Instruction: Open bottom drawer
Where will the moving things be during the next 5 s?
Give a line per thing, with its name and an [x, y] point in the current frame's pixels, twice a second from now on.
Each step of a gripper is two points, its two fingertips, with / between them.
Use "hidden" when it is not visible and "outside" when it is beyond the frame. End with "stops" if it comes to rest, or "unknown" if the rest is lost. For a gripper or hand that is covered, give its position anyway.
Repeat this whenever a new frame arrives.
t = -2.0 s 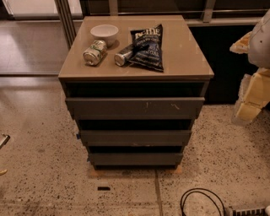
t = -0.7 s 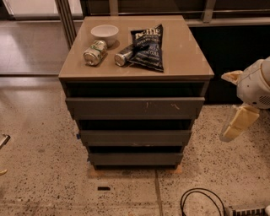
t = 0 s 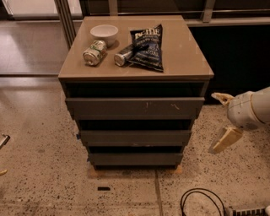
robot gripper: [212, 95]/[211, 152] [204, 104]/[202, 158] [198, 109]/[195, 160] [189, 121]/[187, 169] [181, 132]/[179, 175] [174, 140]/[172, 180] [171, 148]/[167, 184] [168, 154]/[165, 188] [167, 156]/[163, 189] [164, 154]/[160, 186] [161, 151]/[157, 182]

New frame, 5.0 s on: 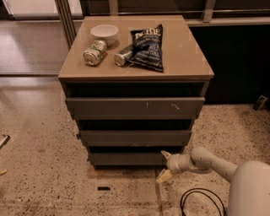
grey drawer: [135, 157] [135, 157] [135, 157] [135, 157] [135, 157] [135, 159] [135, 162] [135, 163] stops
robot gripper: [161, 151]/[157, 182] [159, 150]/[153, 179] [157, 149]/[150, 177] [155, 148]/[147, 174] [154, 149]/[146, 172] [153, 154]/[148, 168] [151, 160]/[149, 168] [155, 162]/[152, 181] [162, 162]/[158, 192] [160, 162]/[157, 191] [158, 163]/[154, 189]

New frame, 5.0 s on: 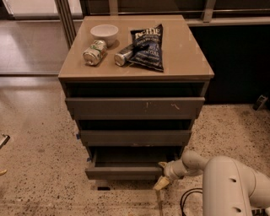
grey drawer: [135, 164] [135, 165] [135, 168] [135, 173] stops
robot gripper: [158, 163]/[154, 189] [157, 166]/[154, 183] [158, 169]/[156, 187] [161, 173]/[160, 197] [162, 171]/[161, 197] [162, 165]/[161, 194] [162, 159]/[161, 191] [157, 163]/[156, 181] [155, 173]/[155, 178] [156, 178]/[157, 181] [157, 184]/[158, 186]

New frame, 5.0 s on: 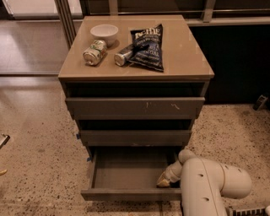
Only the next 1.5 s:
grey drawer: [135, 175] [135, 177] [135, 180] [135, 182]
robot gripper: [157, 184]/[158, 186] [159, 188]/[160, 191] [161, 194]/[162, 197] [162, 198]/[163, 201]

